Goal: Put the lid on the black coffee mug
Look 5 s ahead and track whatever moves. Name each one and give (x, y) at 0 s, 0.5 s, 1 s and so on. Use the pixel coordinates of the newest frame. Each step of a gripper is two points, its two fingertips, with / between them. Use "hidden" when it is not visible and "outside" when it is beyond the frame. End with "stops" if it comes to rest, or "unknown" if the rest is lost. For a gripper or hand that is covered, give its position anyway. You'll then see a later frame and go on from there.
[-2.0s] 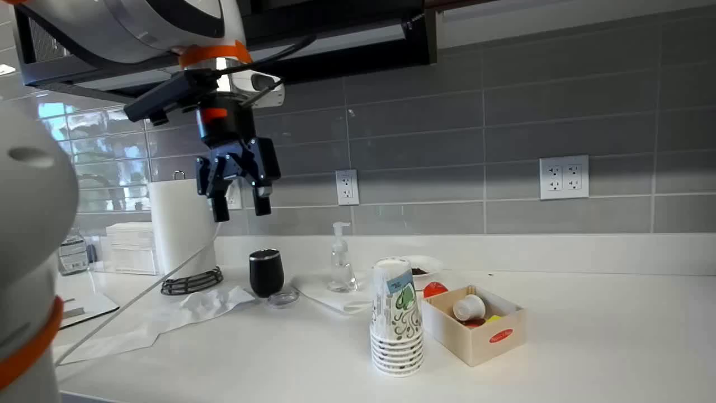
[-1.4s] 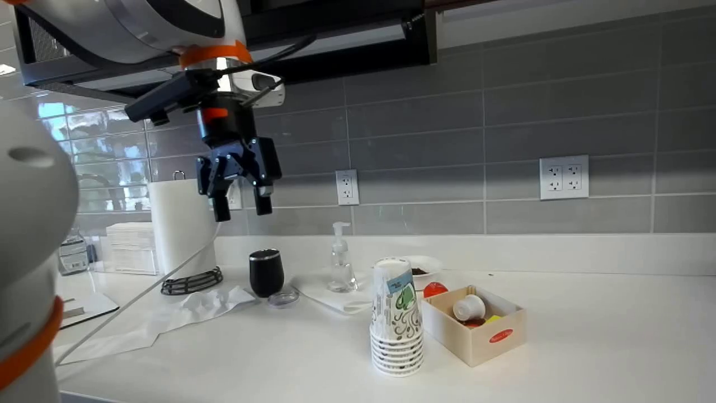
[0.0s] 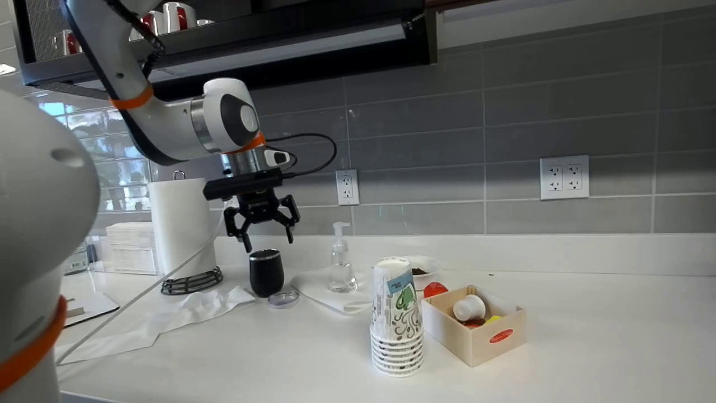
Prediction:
gripper: (290, 243)/(252, 252) (292, 264)/(255, 272) (295, 278)/(260, 285) (295, 288)/(260, 295) (298, 293)/(263, 299) (299, 294)/(265, 300) (299, 294)/(265, 300) (299, 295)/(265, 300) (303, 296)/(268, 301) stops

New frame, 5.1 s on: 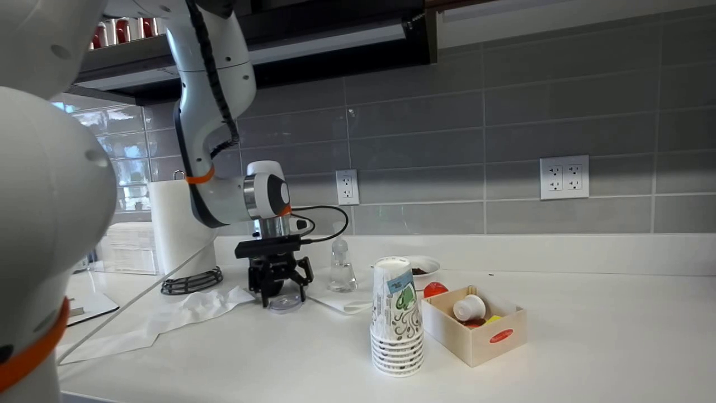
clear plastic lid: (284, 302) (284, 301) (286, 290) (282, 262) (276, 247) (270, 239) (266, 245) stops
gripper: (302, 301)/(267, 307) (301, 302)/(270, 308) (303, 288)/(272, 294) (299, 260)/(269, 266) (290, 242)/(260, 249) (286, 237)/(256, 245) (282, 245)/(253, 253) stops

